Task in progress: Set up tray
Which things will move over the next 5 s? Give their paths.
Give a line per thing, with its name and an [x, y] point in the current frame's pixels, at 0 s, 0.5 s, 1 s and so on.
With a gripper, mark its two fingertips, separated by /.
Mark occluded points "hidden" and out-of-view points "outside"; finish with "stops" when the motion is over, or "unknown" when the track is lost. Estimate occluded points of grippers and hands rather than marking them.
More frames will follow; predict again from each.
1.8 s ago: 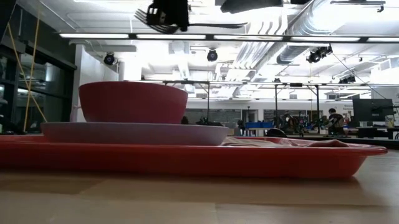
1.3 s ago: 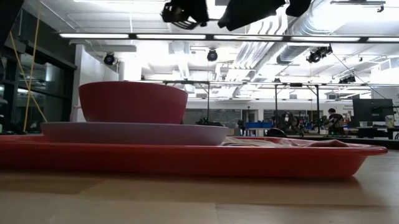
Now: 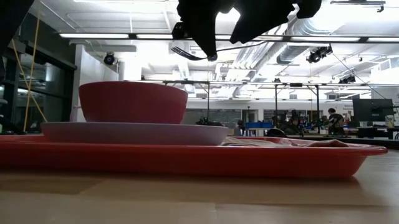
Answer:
metal fork: [216, 52] [218, 47] [221, 45] [222, 45] [222, 45] [222, 44] [223, 44] [224, 44] [224, 44] [228, 43] [230, 42]
robot's left gripper: [211, 56]/[212, 56] [215, 52]/[216, 51] [218, 50]/[219, 49] [219, 50]/[219, 49] [219, 49]/[220, 48] [219, 49]/[220, 48] [219, 48]/[220, 48] [221, 48]/[222, 47] [220, 48]/[221, 47] [226, 42]/[227, 41] [228, 40]/[229, 39]
robot's right gripper: [239, 44]/[232, 43] [237, 43]/[230, 43] [234, 39]/[229, 40] [236, 41]/[230, 42] [236, 44]/[232, 44] [236, 44]/[232, 45] [236, 44]/[233, 44] [237, 43]/[228, 43] [241, 49]/[232, 49] [238, 56]/[231, 56] [237, 59]/[232, 59]

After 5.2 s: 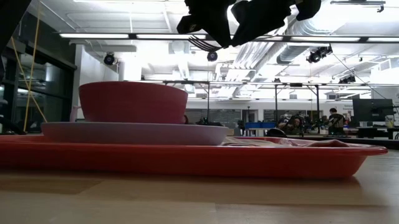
metal fork: [230, 42] [229, 45] [236, 126] hidden hidden hidden hidden hidden hidden hidden hidden
robot's left gripper: [228, 40]/[229, 39] [227, 40]/[228, 39] [226, 41]/[227, 40] [196, 46]/[197, 45] [153, 29]/[154, 29] outside outside [44, 11]/[45, 10] [6, 34]/[7, 34] [19, 50]/[20, 49] [44, 44]/[44, 43]
robot's right gripper: [236, 59]/[233, 59] [235, 60]/[235, 60] [239, 63]/[239, 63] [241, 66]/[241, 66] [249, 74]/[249, 74] [260, 90]/[260, 90] [251, 63]/[250, 64] [234, 40]/[230, 47] [208, 23]/[206, 37] [194, 37]/[194, 49] [184, 48]/[186, 62]

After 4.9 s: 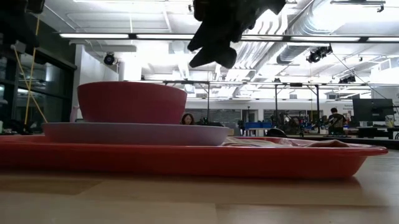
pink bowl: [132, 109] [132, 109] [132, 109] [132, 109] [132, 109] [132, 109] [132, 109] [142, 108] [137, 108] [142, 107] [141, 89]
robot's left gripper: [38, 46]/[39, 45] [53, 41]/[53, 39] [57, 39]/[57, 38] [53, 44]/[53, 43] [82, 50]/[81, 49] [74, 52]/[74, 51] [64, 67]/[64, 66] stops
robot's right gripper: [188, 48]/[189, 61] [175, 49]/[178, 62] [171, 70]/[176, 80] [173, 73]/[178, 83] [181, 76]/[185, 87] [178, 94]/[183, 103] [171, 97]/[178, 106] [171, 106]/[178, 113] [163, 101]/[164, 103] [162, 101]/[162, 101] [156, 84]/[156, 84]

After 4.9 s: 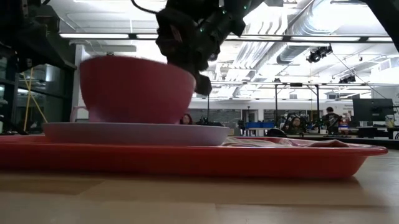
pink bowl: [137, 93] [156, 77] [175, 96] [184, 107] [193, 117] [200, 125] stops
robot's right gripper: [157, 91]/[157, 92] [170, 74]/[170, 74] [187, 88]/[187, 88] [208, 99]/[208, 99] [211, 116]/[211, 116] [209, 115]/[210, 115] [210, 110]/[215, 113] [211, 76]/[215, 83] [183, 40]/[186, 49] [168, 71]/[172, 80] [155, 90]/[161, 100]

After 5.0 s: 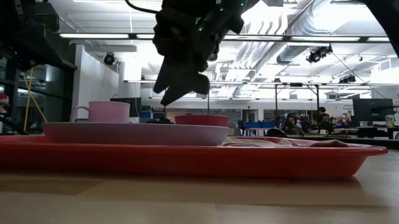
metal fork: hidden hidden hidden hidden hidden hidden [153, 124] [172, 113] [202, 96] [232, 78] [237, 100]
robot's left gripper: [63, 66]/[63, 65] [75, 53]/[75, 51] [76, 50]/[75, 49] [74, 52]/[73, 51] [74, 52]/[73, 51] [74, 52]/[74, 51] [74, 52]/[74, 51] [74, 52]/[74, 50] [75, 49]/[75, 48] [72, 48]/[72, 47] [61, 45]/[60, 44]
robot's right gripper: [155, 90]/[161, 100] [140, 73]/[147, 83] [143, 120]/[151, 127] [148, 139]/[155, 142] [150, 143]/[156, 144] [151, 144]/[152, 144] [154, 139]/[154, 139] [159, 112]/[160, 112] [197, 91]/[197, 91] [218, 84]/[218, 84] [227, 83]/[228, 83]

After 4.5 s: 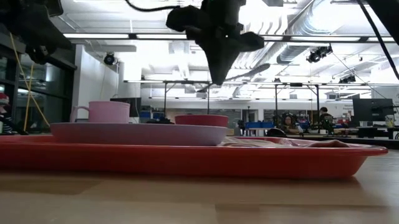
metal fork: [232, 78] [237, 100] [243, 121] [248, 142] stops
robot's left gripper: [72, 48]/[72, 47] [61, 45]/[60, 44] [57, 44]/[56, 43] [54, 43]/[53, 42] [46, 24]/[45, 22] [46, 8]/[45, 6] [46, 10]/[44, 8] [57, 9]/[55, 7] [57, 2]/[56, 1] outside outside
robot's right gripper: [218, 84]/[218, 84] [227, 83]/[228, 83] [246, 127]/[248, 127] [250, 131]/[252, 131] [226, 78]/[227, 78] [224, 78]/[225, 78] [225, 85]/[225, 85] [220, 83]/[221, 83] [217, 83]/[217, 83] [221, 100]/[226, 102] [220, 108]/[228, 110]

